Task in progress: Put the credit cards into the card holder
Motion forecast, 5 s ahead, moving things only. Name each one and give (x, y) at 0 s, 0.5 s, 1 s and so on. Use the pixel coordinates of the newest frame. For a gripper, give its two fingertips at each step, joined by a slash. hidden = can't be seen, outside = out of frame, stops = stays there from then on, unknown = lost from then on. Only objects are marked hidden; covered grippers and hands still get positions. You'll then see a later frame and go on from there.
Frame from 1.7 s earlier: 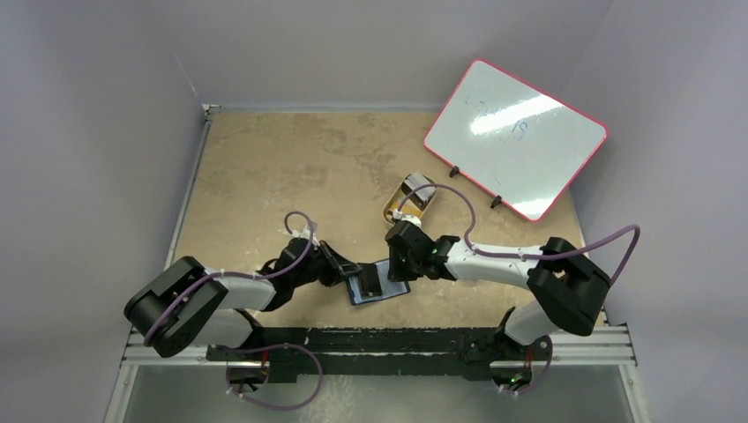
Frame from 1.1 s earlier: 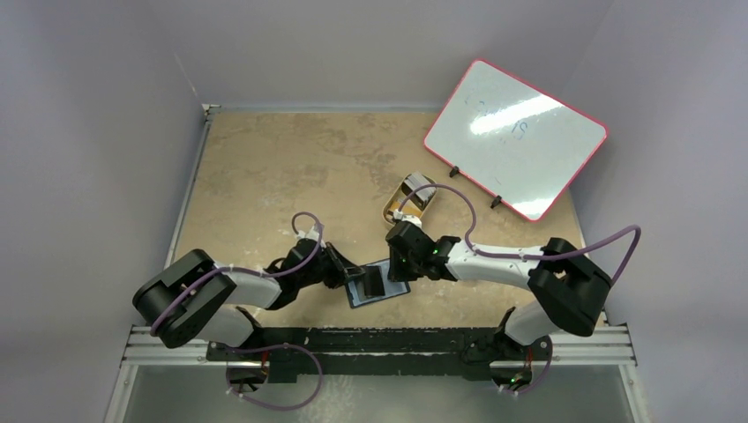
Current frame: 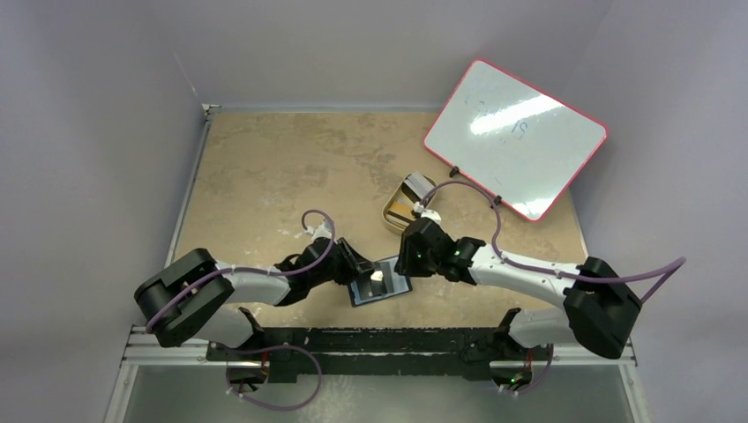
black credit card: (379, 280) (384, 280) (390, 279) (396, 278) stops
robot's left gripper: (371, 268)/(374, 266) (381, 272)/(385, 269) (389, 273)/(391, 272) (387, 270)/(392, 267) (365, 266)/(373, 262) (348, 273)/(356, 268) (352, 272)/(360, 267) (360, 270)/(363, 268) (365, 267)/(365, 267) stops
robot's right gripper: (395, 269)/(405, 270) (401, 279)/(409, 280) (400, 279)/(408, 279) (400, 278)/(408, 278) (401, 278)/(409, 279) (388, 264)/(394, 264) (386, 273)/(390, 273) stops

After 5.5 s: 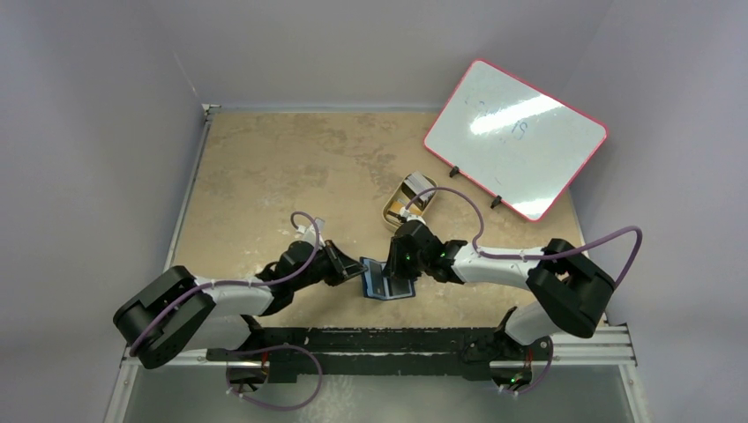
robot's right gripper: (383, 274)/(388, 274) (378, 263)/(393, 264) (370, 273)/(387, 272) (366, 275)/(382, 274) (367, 275)/(383, 273) (380, 277)/(396, 276) (396, 247)/(415, 245) (413, 192)/(433, 186) (412, 188)/(430, 179) (418, 186)/(431, 179) (421, 185)/(429, 181)

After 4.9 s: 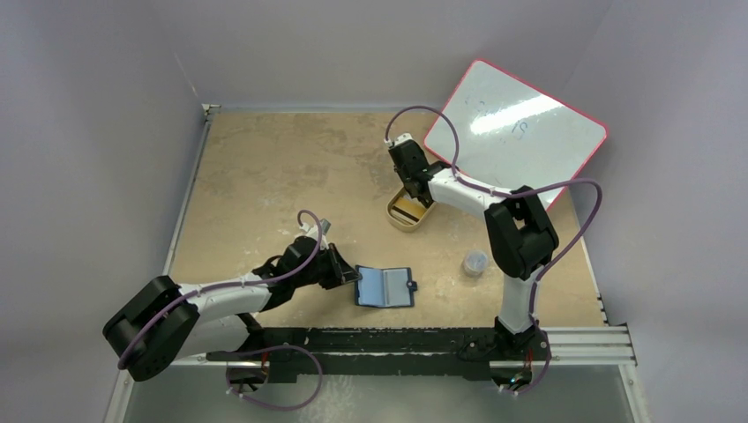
black credit card: hidden hidden (406, 173) (385, 227) (376, 261) (378, 274) stops
robot's right gripper: (420, 185)/(429, 180) (424, 182)/(426, 180) (417, 177)/(417, 177) (394, 214)/(394, 214) (378, 258)/(378, 258) (381, 271)/(381, 271) (381, 267)/(381, 267) (381, 269)/(381, 269) stops

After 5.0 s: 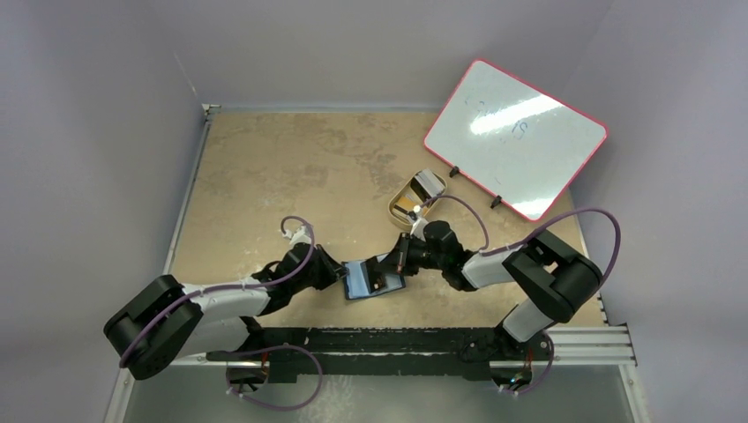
black credit card: (374, 275) (373, 276) (369, 277) (366, 277) (362, 278) (360, 278) (356, 279) stops
robot's left gripper: (348, 271)/(348, 271) (348, 271)/(348, 271) (348, 271)/(348, 271) (348, 271)/(348, 271) (348, 271)/(348, 271) (348, 272)/(348, 272) (343, 272)/(344, 271) (329, 266)/(336, 264) (334, 261)/(341, 258) stops
robot's right gripper: (375, 269)/(375, 269) (375, 271)/(377, 271) (375, 261)/(386, 263) (368, 267)/(378, 268) (365, 272)/(372, 272) (364, 275)/(371, 276) (371, 246)/(386, 244) (404, 190)/(424, 186) (415, 187)/(432, 179) (425, 188)/(437, 181) (427, 186)/(434, 182)

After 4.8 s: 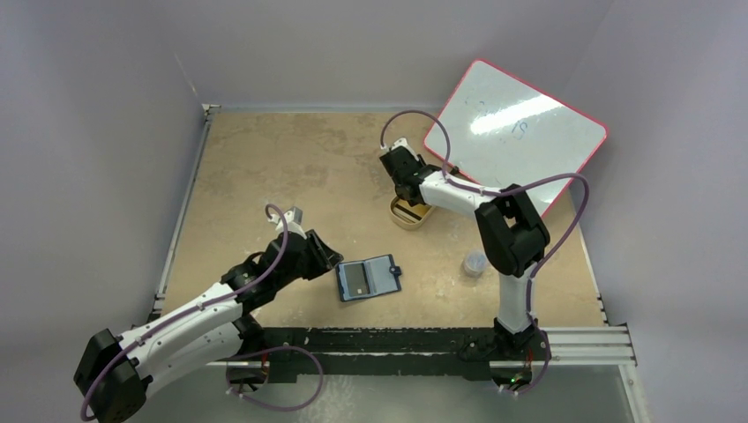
black credit card: hidden hidden hidden (385, 195) (373, 213) (370, 217) (360, 247) (357, 277) (362, 279) stops
robot's left gripper: (335, 259)/(341, 256) (335, 261)/(341, 258) (337, 263)/(343, 260) (350, 236)/(356, 232) (356, 213)/(362, 208) (365, 206)/(365, 206) (352, 245)/(352, 245) (353, 270)/(353, 270) (358, 272)/(358, 272) stops
robot's right gripper: (426, 186)/(434, 182) (427, 184)/(433, 180) (422, 183)/(422, 183) (387, 204)/(387, 204) (381, 211)/(381, 211) (382, 219)/(382, 218) (387, 233)/(393, 233) (378, 258)/(385, 258) (377, 263)/(386, 262) (383, 264)/(392, 262) (386, 268)/(394, 265)

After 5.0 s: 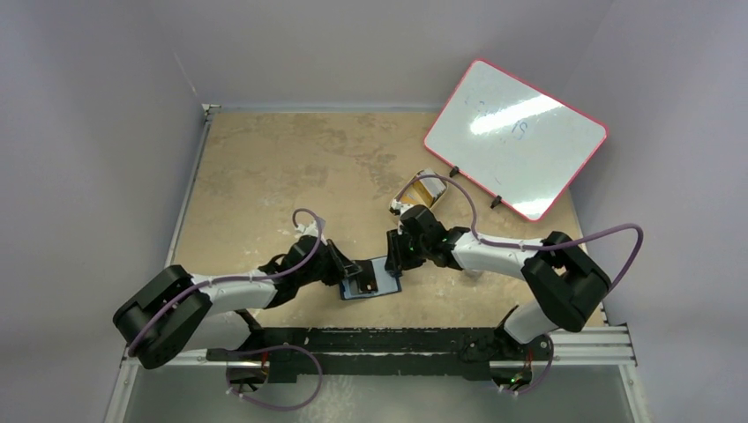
black credit card: (366, 277) (367, 278) (368, 278) (369, 278) (373, 277) (376, 278) (378, 277) (380, 277) stops
robot's left gripper: (361, 269)/(361, 269) (363, 271)/(363, 271) (364, 271)/(364, 271) (364, 271)/(364, 271) (369, 270)/(369, 270) (371, 272)/(375, 270) (368, 271)/(374, 269) (372, 269)/(378, 266) (374, 266)/(382, 262) (370, 263)/(379, 259) (377, 264)/(385, 260)

